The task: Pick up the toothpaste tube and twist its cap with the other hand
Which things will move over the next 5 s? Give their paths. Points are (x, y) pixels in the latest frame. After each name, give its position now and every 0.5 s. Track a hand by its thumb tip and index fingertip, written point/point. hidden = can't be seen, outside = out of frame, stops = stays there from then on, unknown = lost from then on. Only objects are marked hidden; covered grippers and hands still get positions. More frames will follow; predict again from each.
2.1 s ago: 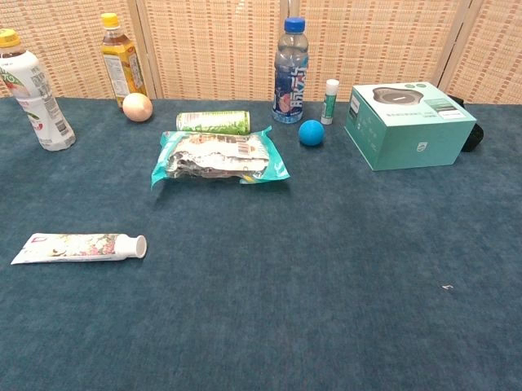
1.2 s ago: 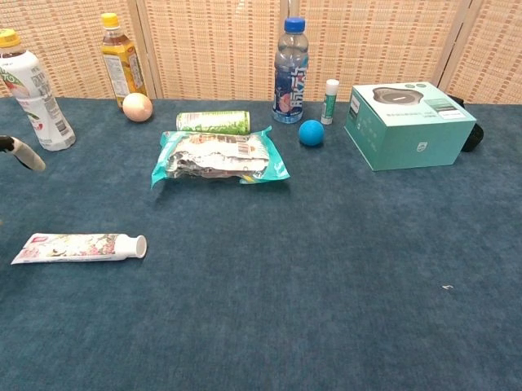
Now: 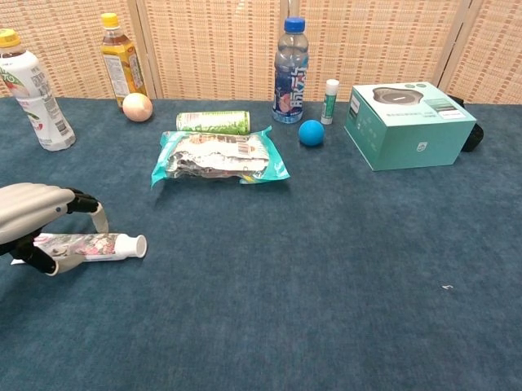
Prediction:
white floral toothpaste tube: (80, 248) (74, 251) (74, 251) (71, 239) (80, 207) (113, 160) (157, 135) (177, 128) (186, 123) stops
left robot hand: (84, 257)/(104, 233) (75, 261)/(99, 232) (81, 266)/(104, 238) (80, 250)/(95, 226) (88, 216)/(98, 192) (115, 170)/(128, 141) (153, 147)/(174, 109) (172, 139)/(195, 100) (183, 135)/(208, 96) stops
right robot hand: outside outside outside outside outside (483, 80)/(443, 19) (321, 92)/(277, 36) (271, 106)/(228, 57) (252, 117)/(211, 73) (242, 114)/(222, 80) (235, 108)/(225, 75)

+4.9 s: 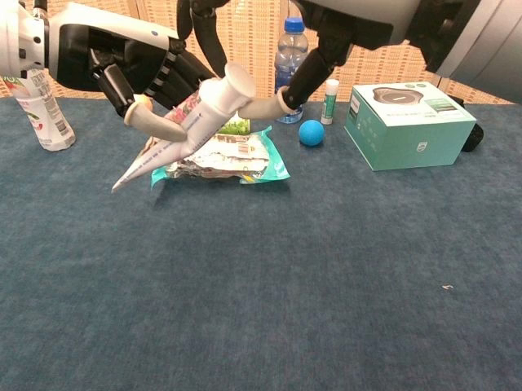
white floral toothpaste tube: (188, 125) (184, 119) (178, 111) (174, 95) (170, 88) (165, 79) (154, 77) (132, 133) (132, 195) (139, 217) (139, 217)
left robot hand: (186, 136)/(209, 99) (183, 128)/(204, 92) (179, 118)/(198, 83) (179, 95)/(194, 67) (178, 84)/(190, 59) (174, 74)/(185, 49) (163, 73)/(176, 46) (140, 137)/(156, 114) (116, 184)/(152, 160) (57, 162)/(99, 121) outside
right robot hand: (236, 110)/(225, 78) (233, 96)/(226, 62) (233, 76)/(227, 39) (236, 52)/(231, 13) (241, 28)/(239, 2) (255, 29)/(253, 5) (272, 26)/(267, 2) (346, 14)/(343, 0) (418, 12)/(418, 0) outside outside

